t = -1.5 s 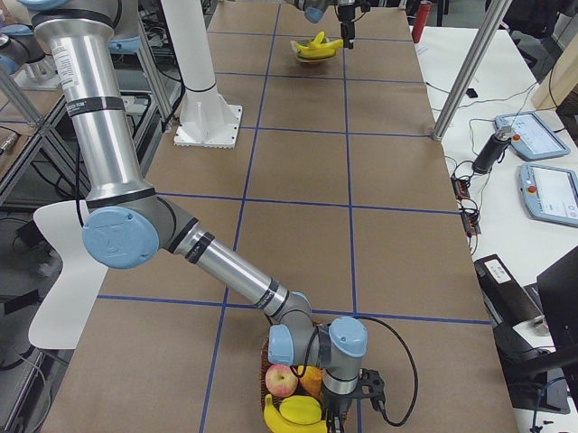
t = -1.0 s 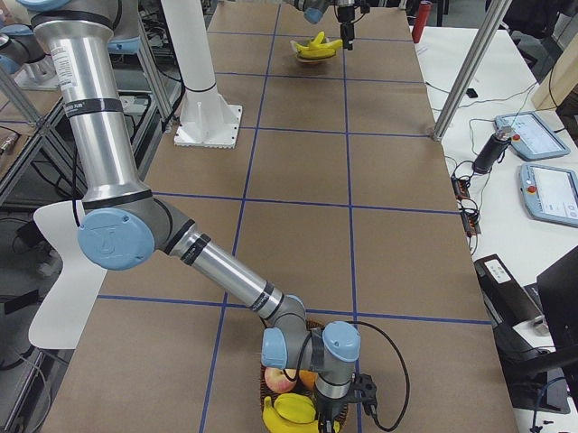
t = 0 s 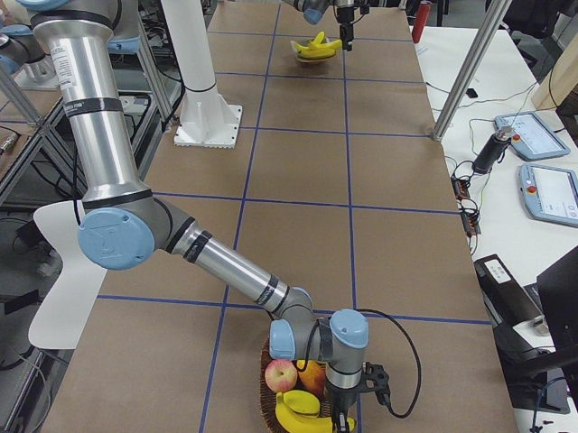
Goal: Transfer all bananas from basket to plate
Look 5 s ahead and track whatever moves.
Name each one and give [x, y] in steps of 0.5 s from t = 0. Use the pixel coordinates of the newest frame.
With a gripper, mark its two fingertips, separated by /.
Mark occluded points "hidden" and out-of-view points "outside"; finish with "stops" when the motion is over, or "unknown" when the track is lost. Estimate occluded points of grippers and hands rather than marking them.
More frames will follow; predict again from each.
yellow banana: [309, 419] [334, 353] [358, 286] [383, 219] [373, 167] [359, 116] [345, 68] [328, 49] [326, 39] [324, 30] [323, 24]
robot's left gripper: [344, 49]/[349, 51] [344, 50]/[348, 51] [344, 52]/[348, 53] [346, 52]/[351, 53] [347, 55]/[351, 55] [344, 52]/[350, 49] [340, 47]/[348, 39] [334, 37]/[348, 22] [325, 28]/[341, 8] [318, 29]/[335, 8] [310, 30]/[326, 9]
robot's right gripper: [334, 422]/outside [368, 396]/[371, 412] [412, 316]/[415, 331] [405, 214]/[404, 225] [379, 141]/[377, 151] [364, 88]/[362, 99] [359, 63]/[357, 75] [346, 48]/[343, 60] [344, 36]/[341, 48] [345, 28]/[342, 39] [343, 25]/[340, 36]

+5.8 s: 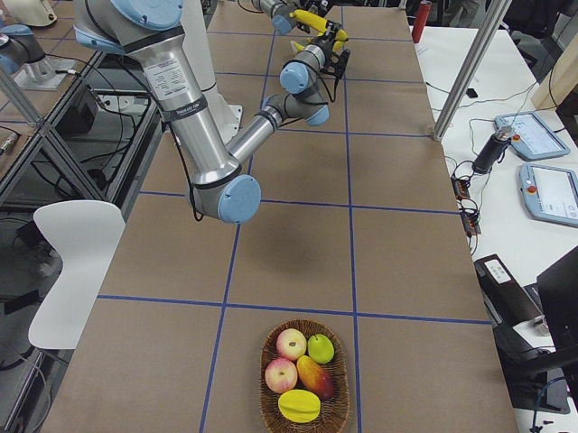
yellow banana: [321, 23] [320, 23] [319, 24] [318, 25] [318, 25] [319, 29] [322, 35] [324, 42] [339, 25] [342, 18] [334, 21]
robot's left gripper: [308, 31]/[324, 10] [307, 32]/[321, 14] [309, 30]/[318, 19] [309, 31]/[317, 20] [312, 32]/[320, 22] [315, 31]/[323, 21] [316, 36]/[321, 26] [326, 43]/[326, 37] [346, 18]/[343, 15] [341, 15]/[337, 15] [334, 17]/[328, 18]
robot's right gripper: [339, 25]/[336, 36] [338, 25]/[335, 36] [338, 26]/[335, 37] [341, 19]/[334, 43] [350, 23]/[342, 50] [361, 43]/[353, 71] [383, 70]/[374, 100] [407, 99]/[398, 130] [419, 142]/[415, 172] [409, 191]/[414, 219] [394, 210]/[402, 237]

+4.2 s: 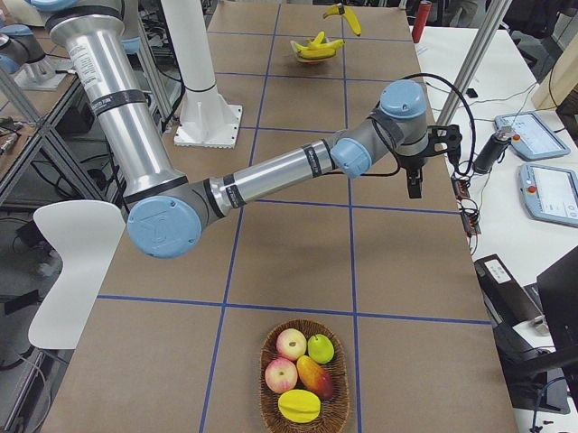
yellow banana: [346, 16] [338, 19] [330, 22] [323, 25] [321, 30] [319, 34] [318, 38] [318, 40] stops
robot's left gripper: [346, 15]/[342, 14] [338, 15]/[333, 16] [330, 18]/[325, 20] [324, 21]/[319, 23] [321, 25]/[316, 27] [319, 30]/[314, 31] [318, 32]/[313, 33] [316, 34]/[312, 35] [317, 34]/[312, 35] [319, 32]/[310, 33] [326, 32]/[317, 33]
robot's right gripper: [417, 165]/[417, 194] [401, 205]/[408, 233] [391, 208]/[398, 236] [389, 208]/[395, 235] [388, 208]/[394, 235] [387, 208]/[394, 235] [386, 208]/[392, 236] [385, 209]/[391, 236] [384, 208]/[390, 235] [383, 209]/[389, 236] [381, 212]/[388, 240]

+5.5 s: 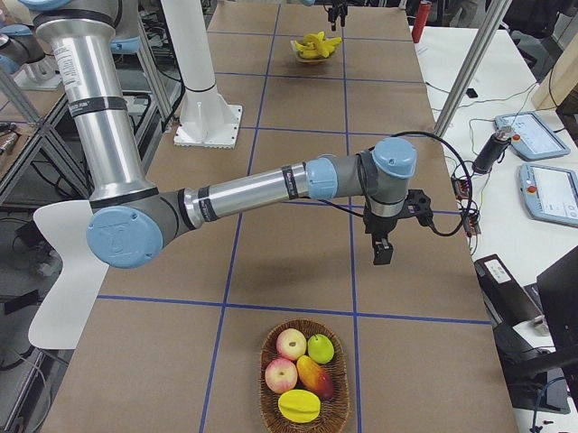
robot's left gripper: [342, 26]/[333, 31] [352, 6]/[344, 13] outside outside outside outside stops
robot's right gripper: [369, 234]/[377, 263] [349, 263]/[359, 295] [321, 293]/[327, 329] [309, 305]/[314, 342] [309, 304]/[311, 341] [309, 302]/[311, 337] [316, 300]/[317, 335] [329, 287]/[329, 319] [334, 267]/[334, 299] [336, 256]/[336, 288] [335, 256]/[335, 288]

